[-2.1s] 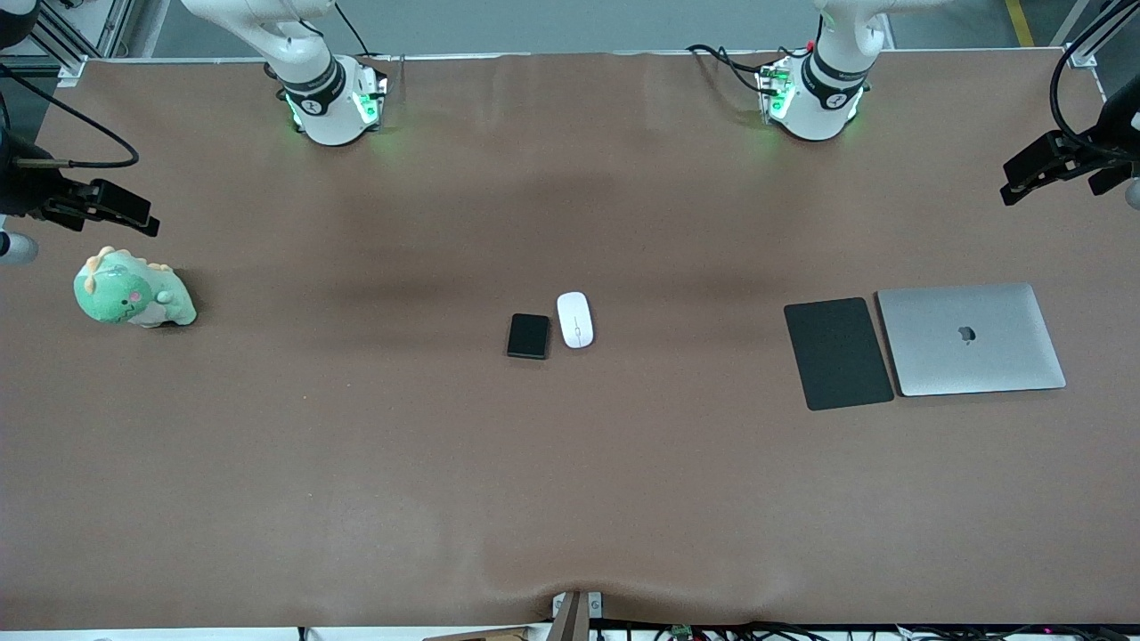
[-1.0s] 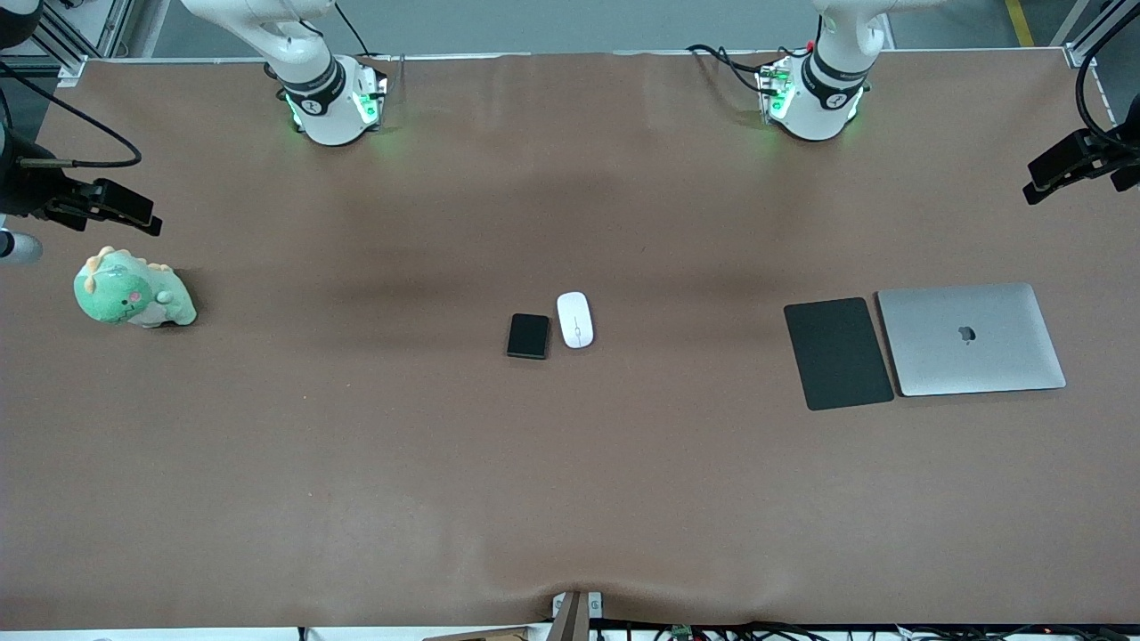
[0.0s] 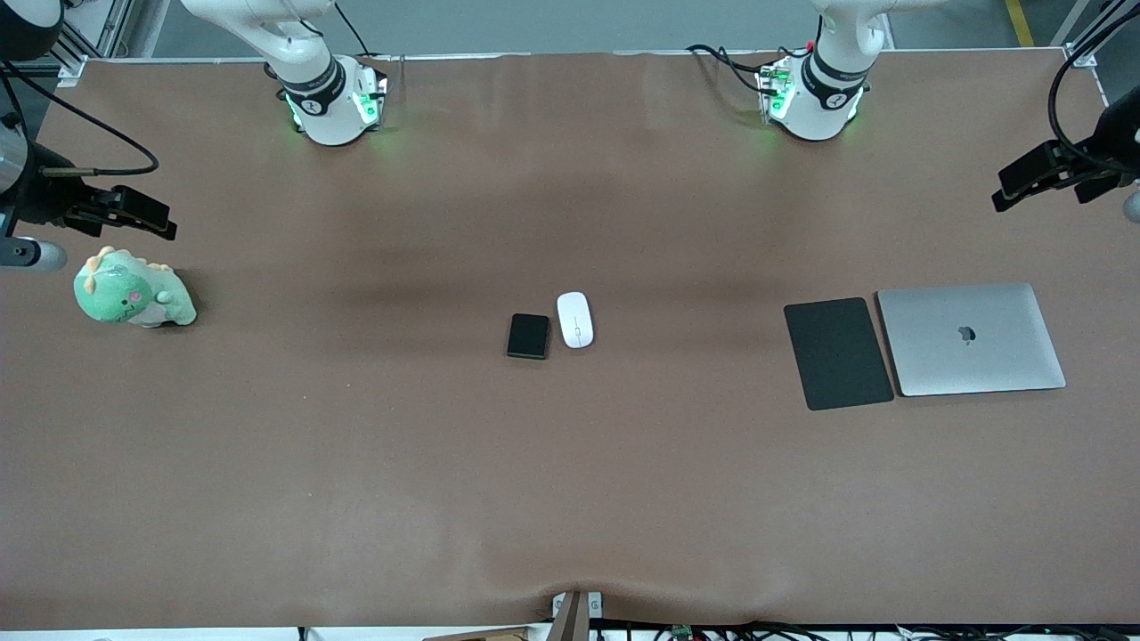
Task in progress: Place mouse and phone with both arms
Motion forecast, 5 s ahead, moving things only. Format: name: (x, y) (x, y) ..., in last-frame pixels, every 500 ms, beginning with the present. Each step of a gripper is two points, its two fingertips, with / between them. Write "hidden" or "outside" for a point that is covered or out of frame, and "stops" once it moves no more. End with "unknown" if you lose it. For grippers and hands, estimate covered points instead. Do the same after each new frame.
robot's left gripper: (1000, 205)/(1077, 196) (902, 244)/(972, 233) (757, 288)/(821, 276) (641, 310)/(698, 296) (604, 334)/(656, 321) (574, 342)/(621, 329) (562, 345)/(607, 335) (557, 340)/(601, 328) (556, 337)/(598, 326) stops
robot's right gripper: (105, 231)/(173, 233) (112, 233)/(179, 236) (155, 236)/(220, 240) (191, 240)/(256, 246) (194, 240)/(260, 246) (194, 240)/(260, 246) (195, 240)/(260, 246) (204, 242)/(269, 247) (222, 241)/(287, 247) (317, 269)/(378, 267) (371, 284)/(424, 275)

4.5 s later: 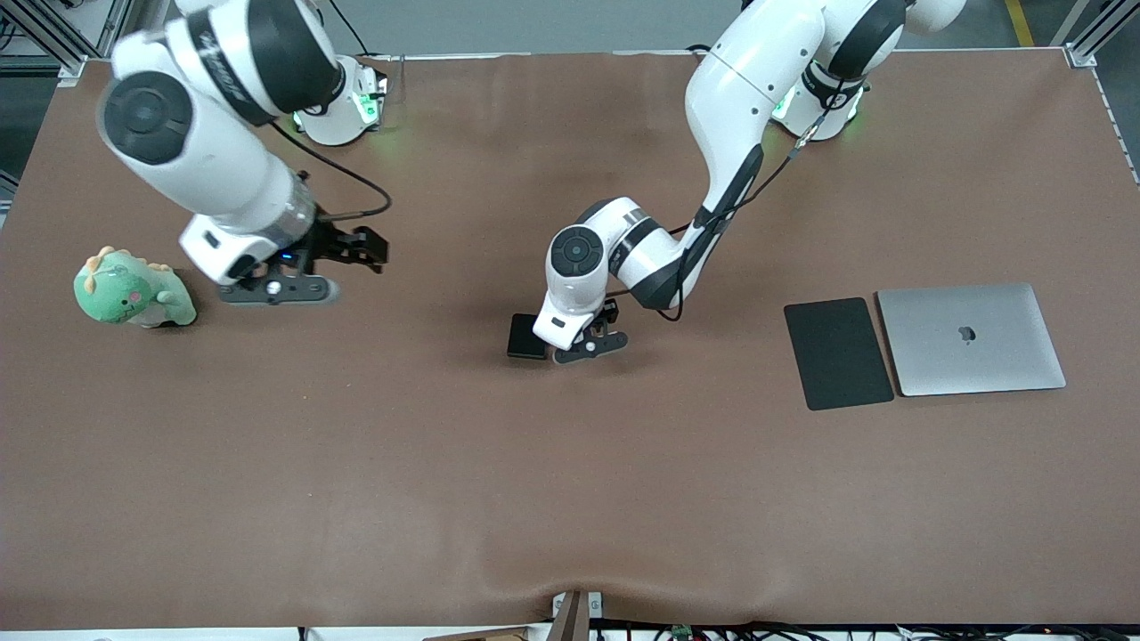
white computer mouse: hidden hidden hidden hidden hidden (772, 361) (847, 363) (857, 361) (843, 360) stops
robot's left gripper: (559, 337)/(595, 328) (557, 334)/(592, 325) (561, 333)/(590, 326) (566, 338)/(594, 330) (631, 363)/(663, 353) (771, 391)/(805, 382) (837, 383)/(870, 376) (847, 380)/(876, 372) (832, 376)/(861, 369) (828, 379)/(871, 369) (881, 396)/(933, 380)
robot's right gripper: (314, 268)/(376, 266) (370, 284)/(424, 274) (397, 303)/(447, 294) (398, 306)/(447, 297) (426, 306)/(474, 302) (497, 309)/(544, 308) (514, 323)/(561, 322) (498, 346)/(544, 347) stops

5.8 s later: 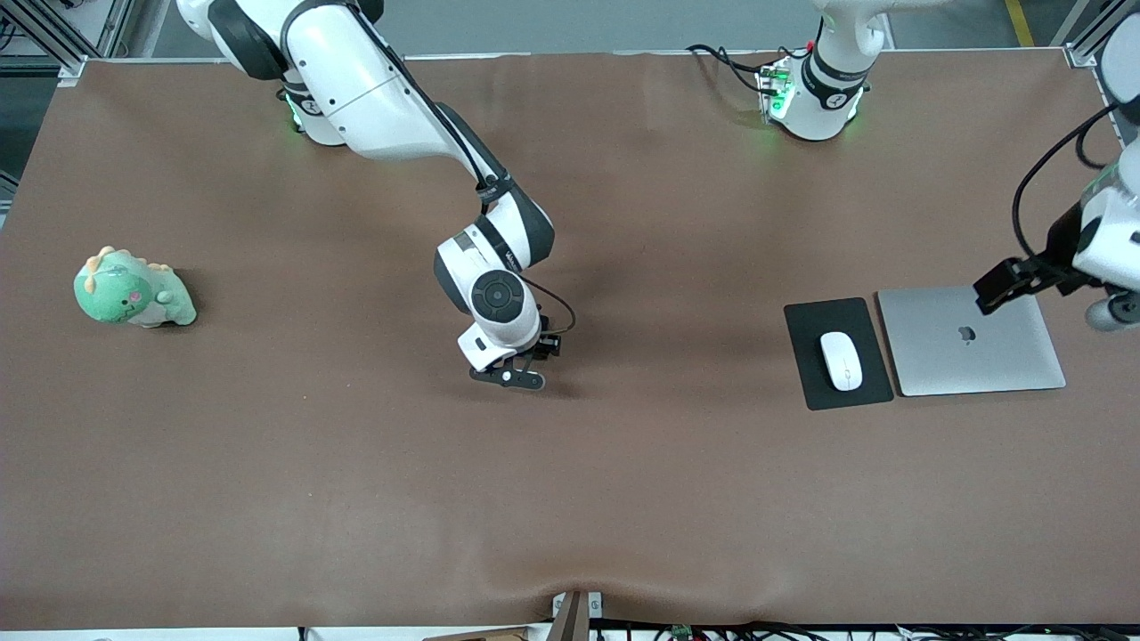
small black phone: (529, 335) (487, 344) (390, 363) (330, 359) (270, 354) (224, 348) (223, 335) stops
robot's left gripper: (985, 310)/(1057, 291) (1017, 257)/(1095, 240) (1023, 238)/(1099, 221) (1040, 228)/(1115, 209) (1043, 218)/(1119, 199) (1042, 220)/(1117, 201) (1038, 220)/(1113, 201) (1036, 221)/(1111, 202) (1035, 221)/(1110, 202) (1033, 221)/(1108, 203) (1008, 222)/(1081, 204)
robot's right gripper: (508, 346)/(544, 352) (475, 355)/(513, 363) (370, 378)/(412, 383) (251, 392)/(292, 396) (204, 387)/(243, 388) (200, 362)/(238, 361) (204, 348)/(240, 346) (201, 344)/(237, 342) (198, 341)/(234, 340) (193, 340)/(236, 339) (186, 349)/(232, 345)

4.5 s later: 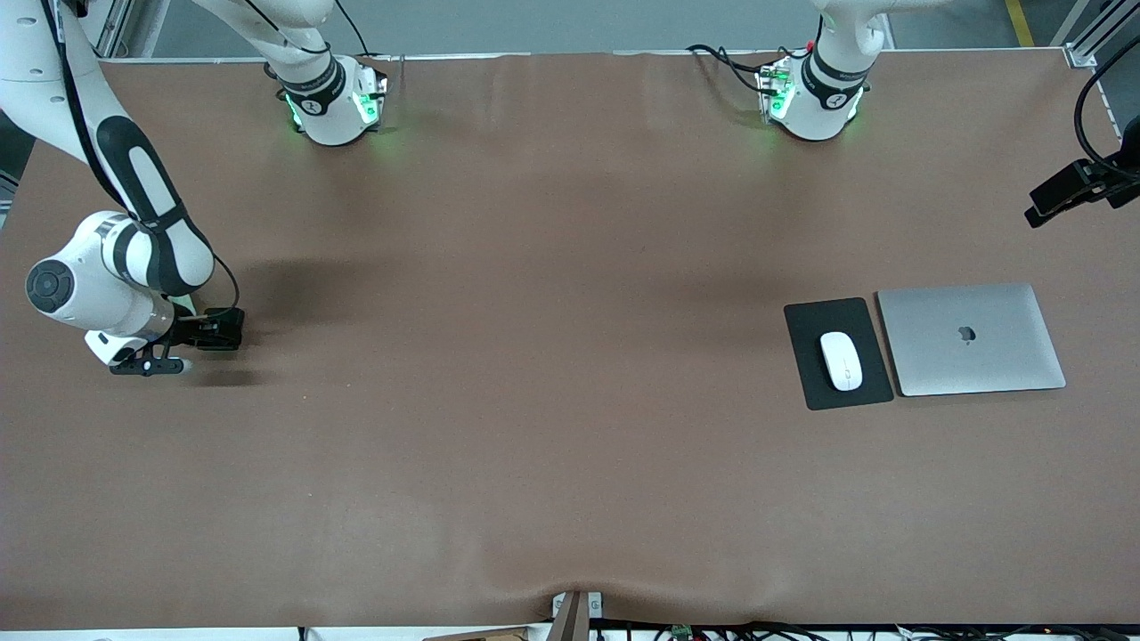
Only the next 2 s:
robot's left gripper: (1033, 221)/(1108, 203) (1010, 222)/(1082, 204) (1001, 222)/(1074, 204) (988, 221)/(1063, 206) (985, 218)/(1061, 210)
robot's right gripper: (193, 340)/(236, 339) (187, 348)/(232, 344) (197, 352)/(250, 348) (128, 295)/(193, 291) (104, 225)/(174, 226)

